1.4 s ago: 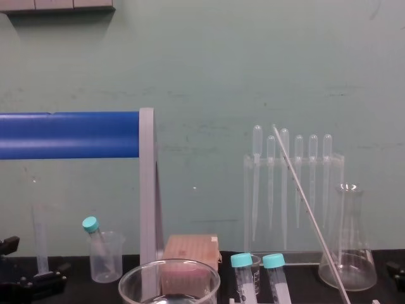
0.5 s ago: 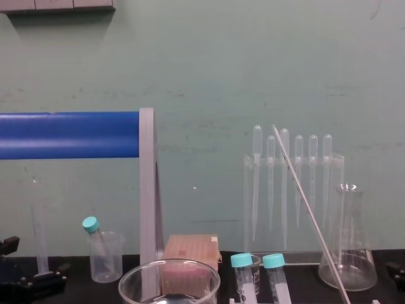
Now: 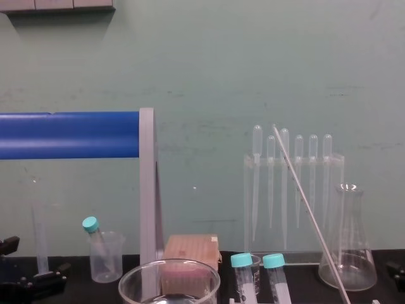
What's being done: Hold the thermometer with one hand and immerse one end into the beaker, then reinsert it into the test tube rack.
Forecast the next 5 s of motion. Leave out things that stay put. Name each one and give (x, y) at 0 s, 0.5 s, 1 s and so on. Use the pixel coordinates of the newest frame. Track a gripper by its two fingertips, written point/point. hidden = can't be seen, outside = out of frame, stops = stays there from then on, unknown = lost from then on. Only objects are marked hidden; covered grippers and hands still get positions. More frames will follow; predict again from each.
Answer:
right black gripper: (390, 268)/(404, 244) (383, 221)/(404, 205) (377, 174)/(404, 166) (357, 149)/(391, 146) (317, 157)/(357, 153) (277, 164)/(322, 161) (261, 171)/(308, 167) (261, 177)/(308, 174) (262, 183)/(308, 180) (265, 185)/(306, 183) (270, 184)/(303, 183)

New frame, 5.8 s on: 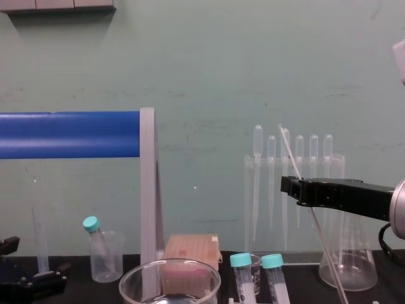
glass thermometer with red bulb: (326, 250) (326, 250) (325, 210) (311, 132) (263, 93) (217, 92) (186, 130) (160, 166) (156, 192) (154, 209) (155, 209)
right black gripper: (285, 184)/(294, 184) (285, 184)/(294, 184) (289, 139)/(299, 139) (286, 57)/(297, 58) (243, 17)/(255, 17) (197, 13)/(209, 13) (161, 45)/(173, 47) (131, 77)/(143, 80) (124, 109)/(136, 111) (120, 128)/(132, 130) (122, 129)/(134, 130)

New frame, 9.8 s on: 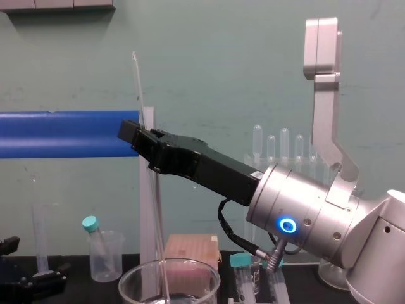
glass thermometer with red bulb: (156, 210) (156, 210) (156, 210) (153, 190) (186, 111) (251, 63) (303, 97) (356, 131) (366, 155) (353, 179) (343, 190)
right black gripper: (123, 130)/(135, 131) (123, 130)/(135, 131) (123, 130)/(135, 131) (120, 107)/(132, 109) (162, 37)/(174, 40) (238, 8)/(249, 8) (287, 27)/(298, 29) (335, 47)/(347, 49) (342, 68)/(354, 72) (327, 99)/(339, 102) (315, 111)/(327, 113)

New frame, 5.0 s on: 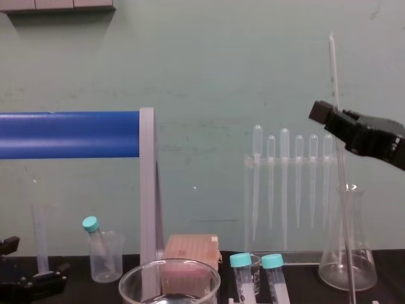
glass thermometer with red bulb: (343, 190) (344, 210) (345, 226) (346, 233) (347, 234) (342, 237) (324, 250) stops
right black gripper: (315, 111)/(327, 113) (314, 136)/(326, 137) (314, 154)/(326, 155) (314, 160)/(326, 162) (313, 162)/(326, 163) (306, 160)/(325, 159) (298, 160)/(328, 158) (296, 161)/(332, 158) outside outside outside

